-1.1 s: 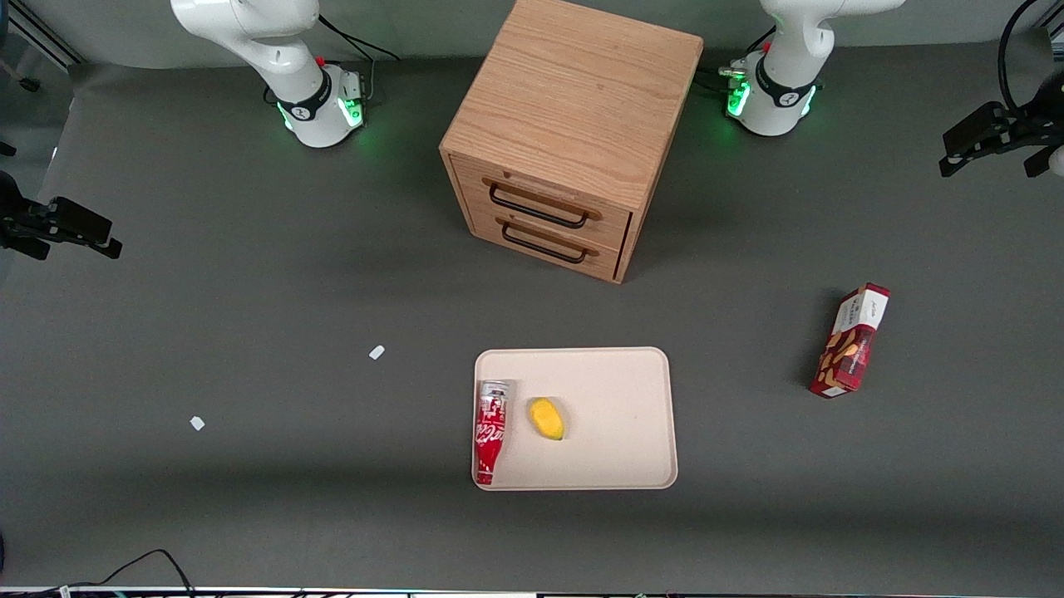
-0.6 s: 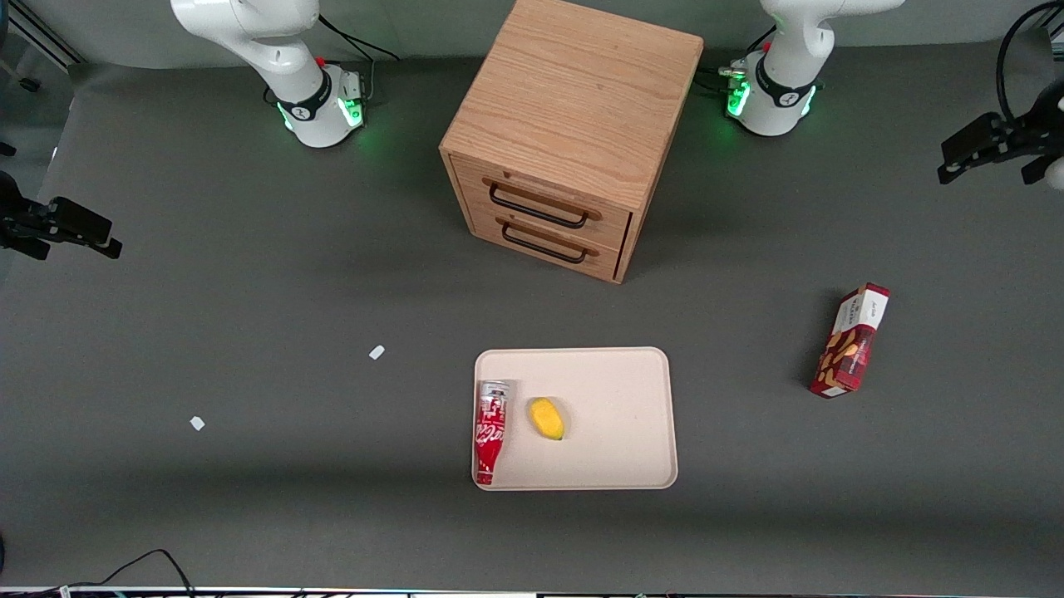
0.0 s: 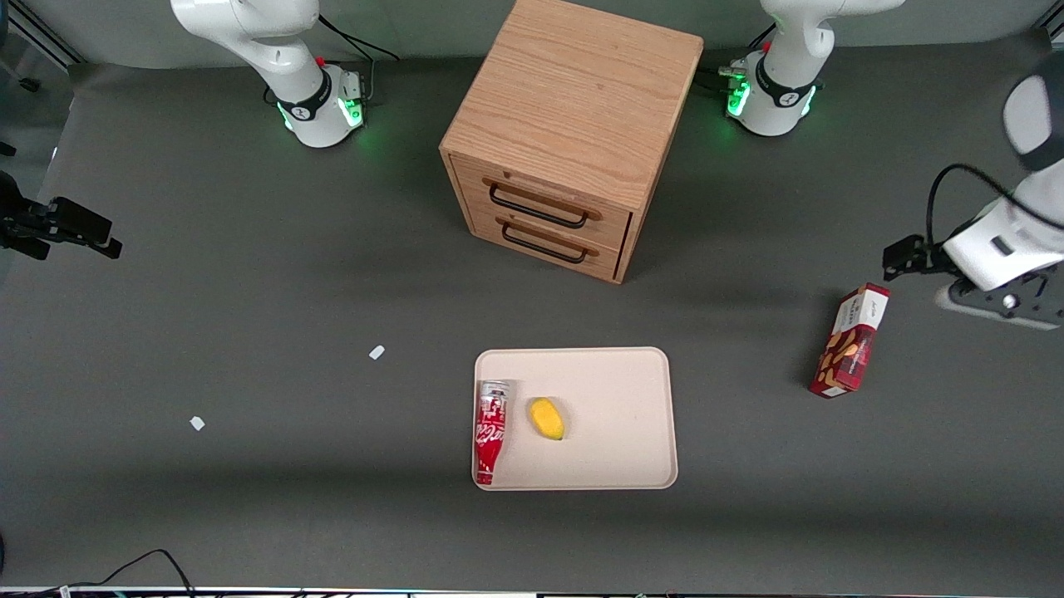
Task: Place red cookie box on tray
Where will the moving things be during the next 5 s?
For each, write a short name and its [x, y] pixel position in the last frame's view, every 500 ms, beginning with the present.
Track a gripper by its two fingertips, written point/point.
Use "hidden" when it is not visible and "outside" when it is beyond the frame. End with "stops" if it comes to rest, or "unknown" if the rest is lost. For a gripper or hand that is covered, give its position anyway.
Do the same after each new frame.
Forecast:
red cookie box: [849, 341] [849, 341] [849, 341] [849, 341] [851, 341] [870, 346] [821, 361] [732, 383] [663, 401] stops
gripper: [887, 276]/[951, 289] [846, 313]/[899, 330] [833, 325]/[880, 344] [837, 334]/[859, 344] [847, 337]/[855, 341] [875, 344]/[882, 346] [809, 346]/[817, 347] [694, 383]/[702, 382] [652, 403]/[659, 403] [653, 406]/[660, 406] [638, 412]/[679, 411]

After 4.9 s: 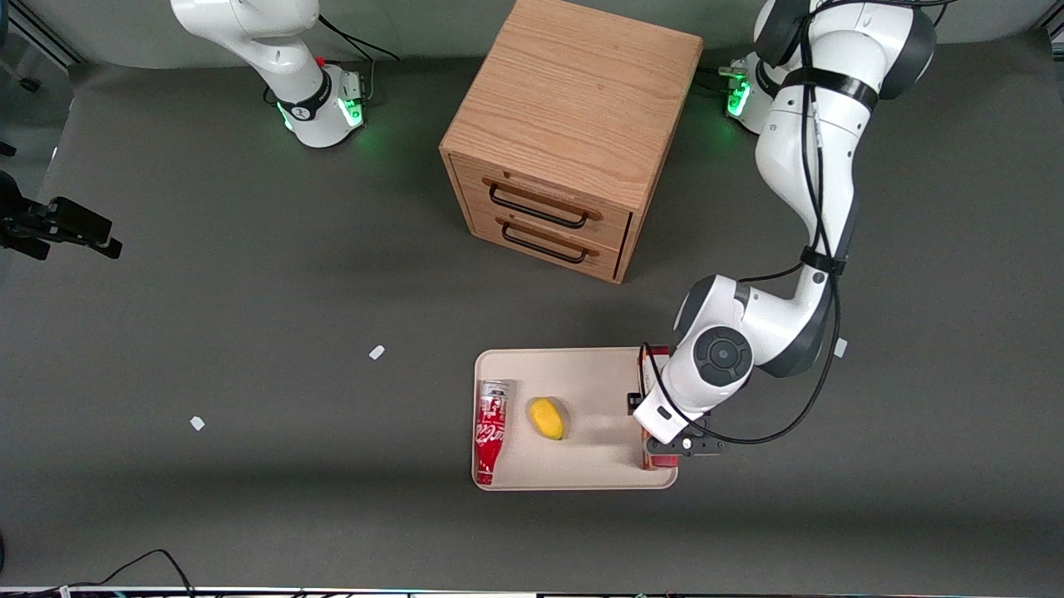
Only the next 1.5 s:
gripper: [641, 412]/[675, 411] [635, 413]/[682, 412] [689, 415]/[742, 407] [837, 336]/[900, 327]

